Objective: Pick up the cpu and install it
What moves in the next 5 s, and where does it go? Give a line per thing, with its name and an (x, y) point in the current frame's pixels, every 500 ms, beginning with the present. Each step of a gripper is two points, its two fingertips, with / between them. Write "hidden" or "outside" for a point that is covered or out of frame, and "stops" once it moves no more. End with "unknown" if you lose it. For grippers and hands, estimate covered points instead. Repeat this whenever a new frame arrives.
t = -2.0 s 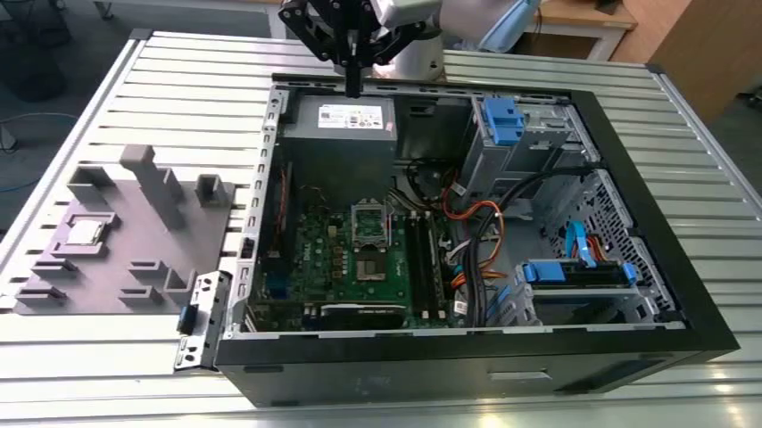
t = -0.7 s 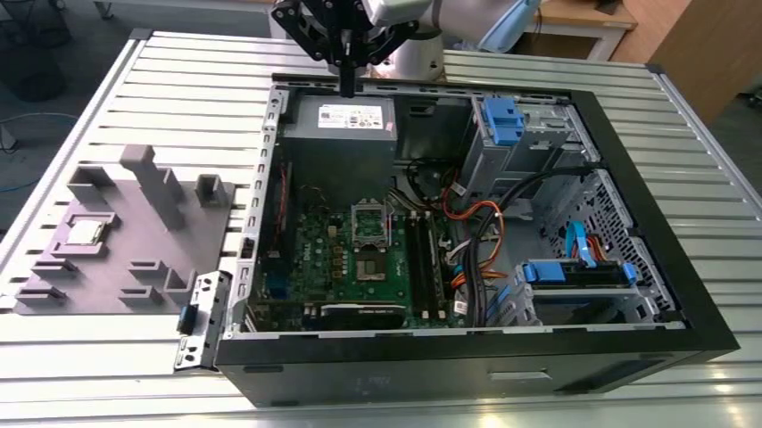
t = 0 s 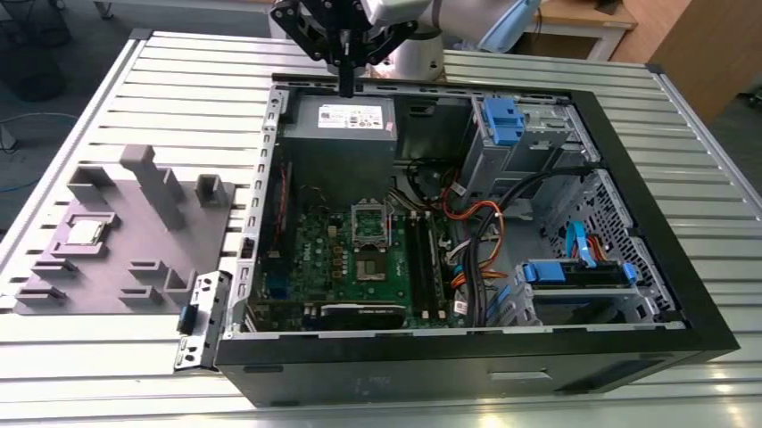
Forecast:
gripper: (349, 98)/(349, 98) (347, 98)/(346, 98) (344, 98)/(343, 98) (342, 98)/(341, 98) (341, 98)/(341, 98) (340, 98)/(339, 98) (339, 98)/(338, 98) (337, 98)/(336, 98) stops

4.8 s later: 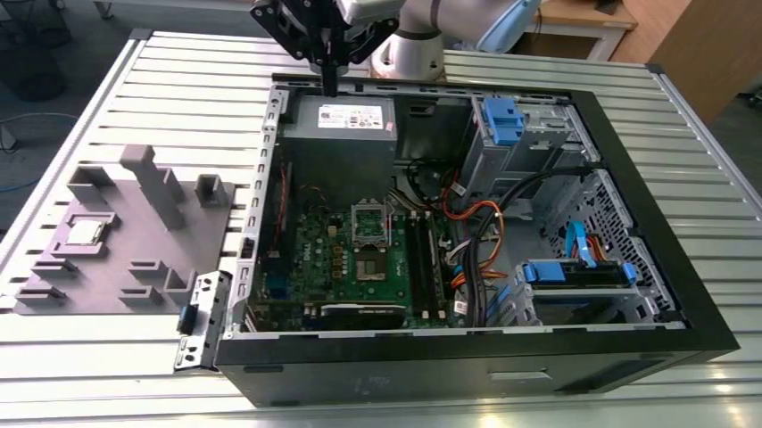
gripper: (333, 98)/(333, 98) (331, 97)/(330, 97) (329, 97)/(328, 97) (328, 97)/(327, 97) (327, 97)/(327, 97) (324, 97)/(323, 97) (323, 97)/(323, 97) (320, 97)/(320, 97) (312, 97)/(311, 97) (304, 97)/(303, 97) (295, 98)/(294, 98)

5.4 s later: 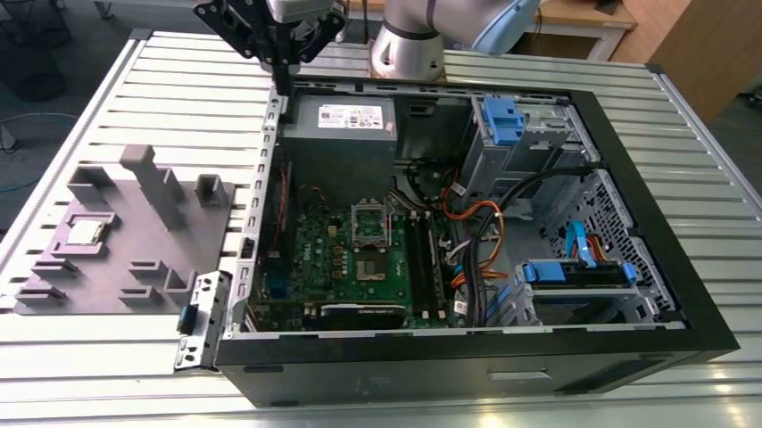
gripper: (289, 98)/(288, 98) (281, 98)/(280, 98) (273, 98)/(272, 98) (264, 98)/(263, 98) (255, 98)/(254, 98) (247, 98)/(246, 98) (240, 98)/(239, 98) (233, 98)/(233, 98) (227, 98)/(227, 98) (222, 98)/(222, 97) (218, 97)/(217, 97)

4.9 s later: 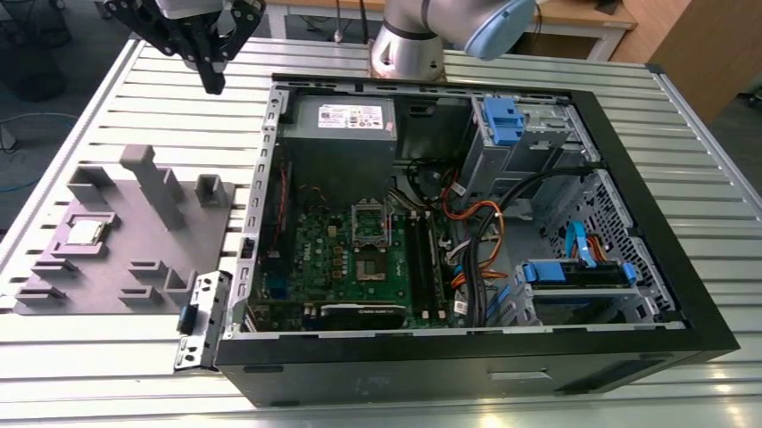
gripper: (219, 97)/(218, 97) (215, 97)/(214, 97) (211, 97)/(210, 97) (206, 97)/(206, 97) (201, 97)/(200, 97) (195, 97)/(194, 97) (188, 97)/(188, 97) (181, 97)/(181, 97) (172, 98)/(172, 98) (163, 98)/(162, 98) (154, 98)/(154, 98)

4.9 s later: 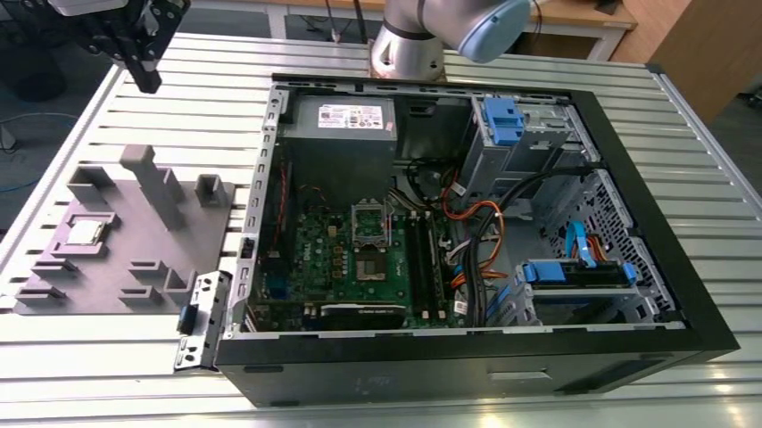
gripper: (156, 98)/(155, 98) (148, 98)/(148, 98) (141, 98)/(140, 98) (133, 98)/(133, 98) (125, 99)/(124, 99) (116, 99)/(116, 99) (107, 100)/(106, 100) (98, 100)/(98, 100) (92, 100)/(92, 100) stops

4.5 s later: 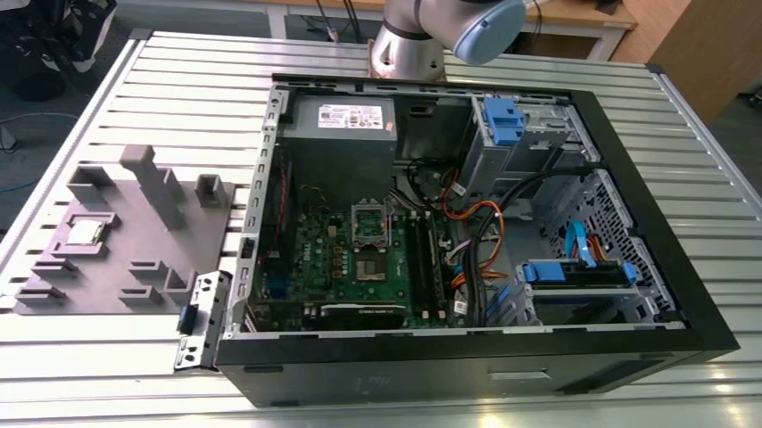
gripper: (92, 100)/(91, 100) (92, 100)/(91, 100) (84, 105)/(83, 105) (82, 106)/(81, 106) (80, 108)/(79, 108) (78, 109)/(77, 109) (76, 110)/(75, 110) (73, 112)/(73, 112) (71, 113)/(71, 113) stops

